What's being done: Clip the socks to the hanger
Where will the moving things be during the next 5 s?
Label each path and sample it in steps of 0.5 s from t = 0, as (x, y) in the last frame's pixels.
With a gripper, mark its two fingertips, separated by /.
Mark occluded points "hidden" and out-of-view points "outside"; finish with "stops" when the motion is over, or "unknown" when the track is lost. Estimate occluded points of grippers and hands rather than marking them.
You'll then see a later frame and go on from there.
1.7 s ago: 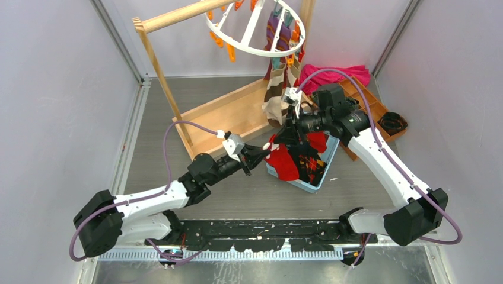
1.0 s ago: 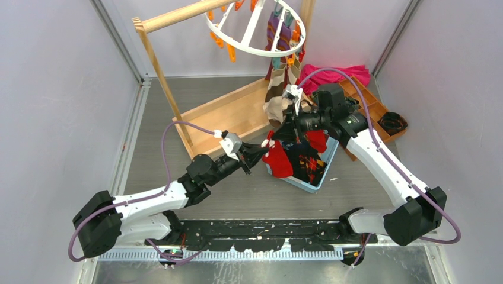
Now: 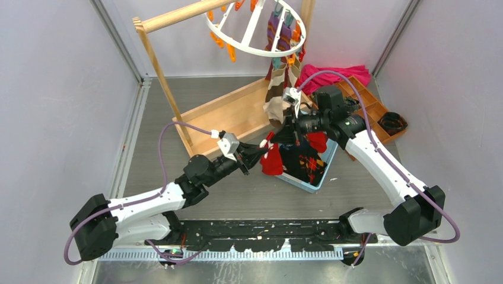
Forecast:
red sock with white trim: (272, 158) (273, 155) (274, 155) (275, 155) (275, 156) (275, 156) (275, 156) (275, 156) (275, 156) (271, 144) (256, 113)
robot's left gripper: (266, 146)/(268, 148) (248, 143)/(254, 152) (219, 109)/(236, 117) (221, 72)/(237, 76) (222, 54)/(237, 56) (225, 48)/(238, 49) (224, 43)/(237, 45) (224, 39)/(235, 42) (227, 37)/(232, 38) (234, 40)/(239, 41) (234, 41)/(238, 42)
robot's right gripper: (271, 140)/(271, 139) (274, 136)/(274, 136) (276, 138)/(276, 138) (276, 139)/(276, 139) (276, 139)/(276, 139) (276, 140)/(276, 139) (276, 140)/(276, 140) (276, 140)/(276, 140) (276, 140)/(276, 140) (274, 132)/(274, 132) (259, 98)/(259, 98)

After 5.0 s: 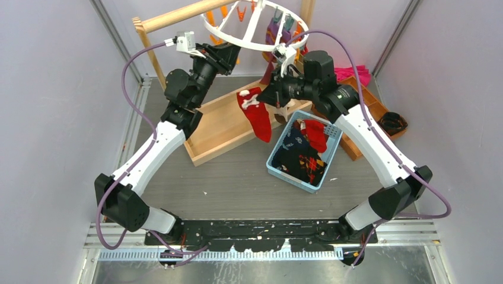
red sock with white trim: (255, 112) (246, 93) (243, 96) (260, 101) (256, 118) (252, 95) (249, 92) stops
robot's right gripper: (258, 97)/(258, 97) (249, 79)/(249, 79) (247, 79)/(247, 79) (261, 86)/(261, 86) (256, 102)/(256, 102) (250, 78)/(250, 78) (247, 70)/(247, 70) (247, 64)/(247, 64) (245, 69)/(245, 69) stops

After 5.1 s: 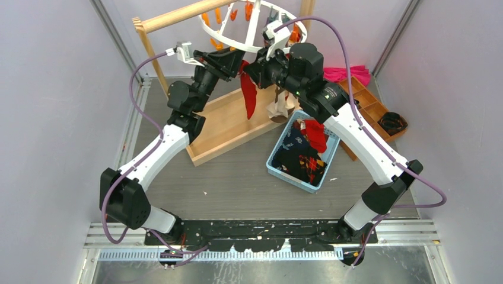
red sock with white trim: (248, 89) (248, 89) (254, 88) (250, 87) (255, 87) (263, 92) (268, 91) (265, 91) stops
robot's left gripper: (236, 45)/(243, 47) (228, 48)/(242, 50) (212, 56)/(227, 59) (205, 76)/(220, 80) (205, 107)/(224, 115) (217, 127)/(234, 138) (215, 139)/(229, 146) (220, 145)/(232, 149) (221, 151)/(233, 154) stops
robot's right gripper: (245, 68)/(245, 68) (247, 67)/(247, 67) (253, 68)/(253, 68) (263, 73)/(268, 71) (273, 103)/(287, 88) (297, 142)/(310, 125) (310, 143)/(325, 138) (315, 129)/(323, 129) (315, 131)/(322, 132) (318, 125)/(320, 126) (318, 122)/(318, 122)

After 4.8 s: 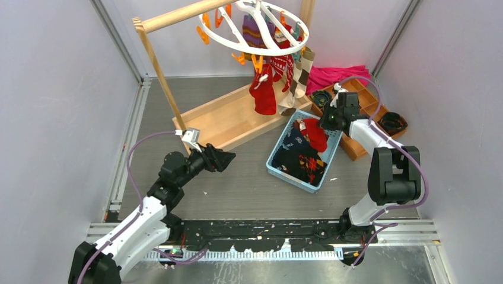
red sock with white trim: (314, 135) (316, 134) (308, 140) (298, 148) (289, 154) (288, 155) (286, 155) (277, 153) (271, 159) (267, 166) (270, 162)
robot's left gripper: (222, 150)/(234, 153) (224, 149)/(235, 153) (247, 160)/(255, 167) (259, 151)/(268, 168) (270, 150)/(277, 164) (268, 155)/(274, 170) (275, 157)/(279, 166) (267, 150)/(268, 151) (256, 139)/(257, 140) (267, 152)/(267, 153) (268, 151)/(268, 152)
robot's right gripper: (319, 125)/(319, 125) (318, 122)/(319, 122) (310, 130)/(310, 130) (294, 142)/(294, 142) (289, 147)/(289, 147) (289, 148)/(289, 148) (288, 148)/(288, 148) (287, 151)/(287, 151) (287, 165)/(283, 152) (285, 150)/(283, 143) (273, 145)/(274, 143)

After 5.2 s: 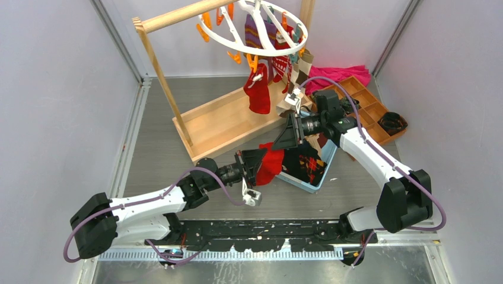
red sock with white trim: (270, 163) (270, 162) (279, 168) (283, 174) (284, 177) (283, 177) (283, 177) (270, 176) (259, 172) (258, 167) (259, 165)
robot's left gripper: (267, 150)/(267, 151) (265, 149)/(265, 150) (241, 154)/(252, 175) (257, 166)/(267, 179) (274, 169)/(279, 175) (275, 167)/(279, 173) (281, 171)/(282, 173) (263, 169)/(264, 170) (247, 160)/(248, 161) (247, 154)/(248, 155) (250, 154)/(250, 155)
robot's right gripper: (271, 148)/(272, 146) (273, 148)/(273, 148) (284, 159)/(284, 159) (290, 170)/(289, 169) (290, 171)/(289, 170) (290, 171)/(289, 170) (290, 172)/(289, 171) (295, 180)/(288, 162) (294, 169)/(288, 148) (278, 167)/(275, 146) (270, 162)/(268, 145)

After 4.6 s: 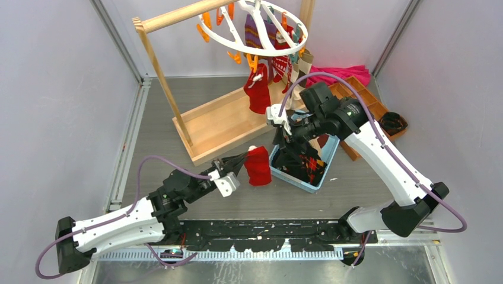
red sock with white trim: (258, 166) (260, 164) (262, 163) (267, 165) (274, 178) (281, 195) (277, 196) (277, 197) (276, 198) (280, 198) (271, 188)
robot's left gripper: (248, 153)/(249, 154) (251, 154)/(251, 155) (250, 150)/(251, 151) (244, 144)/(253, 151) (227, 150)/(240, 166) (247, 161)/(253, 176) (263, 164)/(266, 175) (273, 173)/(273, 182) (278, 183)/(278, 191) (279, 192)/(279, 193) (258, 176)/(259, 177)
robot's right gripper: (275, 164)/(273, 144) (268, 161)/(266, 146) (265, 155)/(265, 155) (268, 159)/(268, 159) (279, 166)/(279, 166) (286, 184)/(286, 184) (283, 188)/(283, 188) (283, 189)/(283, 189) (283, 189)/(283, 189) (283, 189)/(283, 189) (279, 178)/(273, 161)

